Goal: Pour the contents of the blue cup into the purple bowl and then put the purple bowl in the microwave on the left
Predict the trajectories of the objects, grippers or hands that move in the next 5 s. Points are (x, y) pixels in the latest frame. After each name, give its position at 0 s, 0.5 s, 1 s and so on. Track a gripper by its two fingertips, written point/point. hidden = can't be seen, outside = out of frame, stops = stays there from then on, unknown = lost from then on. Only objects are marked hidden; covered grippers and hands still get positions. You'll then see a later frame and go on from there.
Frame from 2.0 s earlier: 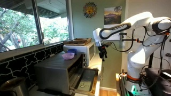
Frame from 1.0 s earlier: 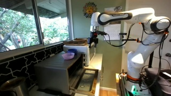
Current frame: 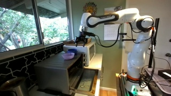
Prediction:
blue cup: (72, 52) (72, 52) (72, 52) (72, 52) (72, 52) (71, 51) (73, 49) (75, 47) (75, 47) (74, 47) (73, 46)
gripper: (83, 47)/(77, 47) (83, 47)/(76, 47) (79, 48)/(73, 48) (78, 49)/(72, 49) (75, 50)/(73, 50) (75, 50)/(75, 50) (76, 48)/(76, 48) (77, 44)/(77, 44) (77, 44)/(77, 45) (76, 44)/(76, 44) (74, 42)/(74, 43)

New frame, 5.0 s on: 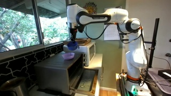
blue cup: (73, 46) (72, 46) (71, 46) (70, 46) (70, 45) (69, 45) (69, 46) stops
gripper: (74, 42)/(74, 43) (73, 42)/(73, 42) (72, 42)/(72, 42) (72, 41)/(72, 42) (71, 41)/(71, 41) (70, 41)/(70, 41) (70, 40)/(70, 41) (69, 40)/(69, 41) stops

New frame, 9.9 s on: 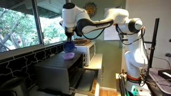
blue cup: (69, 47) (71, 46) (73, 45) (74, 46) (75, 49) (75, 51) stops
gripper: (70, 42)/(70, 42) (73, 43)/(72, 43) (75, 41)/(75, 41) (77, 43)/(77, 44) (78, 47)/(78, 47) (79, 49)/(79, 49) (80, 50)/(79, 50) (81, 46)/(77, 47) (82, 44)/(76, 46) (81, 44)/(75, 46) (80, 47)/(73, 49)

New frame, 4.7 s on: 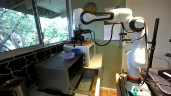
purple bowl: (68, 56) (68, 56) (68, 56) (68, 56) (69, 56) (69, 56) (71, 56) (76, 57) (80, 59) (84, 62) (84, 64)
gripper: (81, 45)/(75, 47) (79, 48)/(72, 50) (77, 51)/(70, 52) (76, 54)/(73, 55) (76, 54)/(73, 55) (74, 54)/(74, 54) (74, 53)/(74, 53) (79, 53)/(79, 53) (86, 57)/(85, 57) (91, 61)/(90, 61) (90, 63)/(90, 63)

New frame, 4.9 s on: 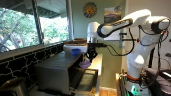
purple bowl: (85, 64) (83, 64) (80, 64) (78, 65) (76, 65) (76, 65) (76, 65) (76, 66) (76, 66) (75, 66) (74, 66)
gripper: (91, 62)/(90, 63) (88, 63)/(88, 63) (85, 64)/(85, 64) (83, 64)/(82, 64) (81, 64)/(81, 64) (81, 64)/(81, 64) (81, 65)/(81, 65) (81, 66)/(81, 65) (81, 66)/(80, 66) (80, 66)/(80, 66) (81, 68)/(79, 67)

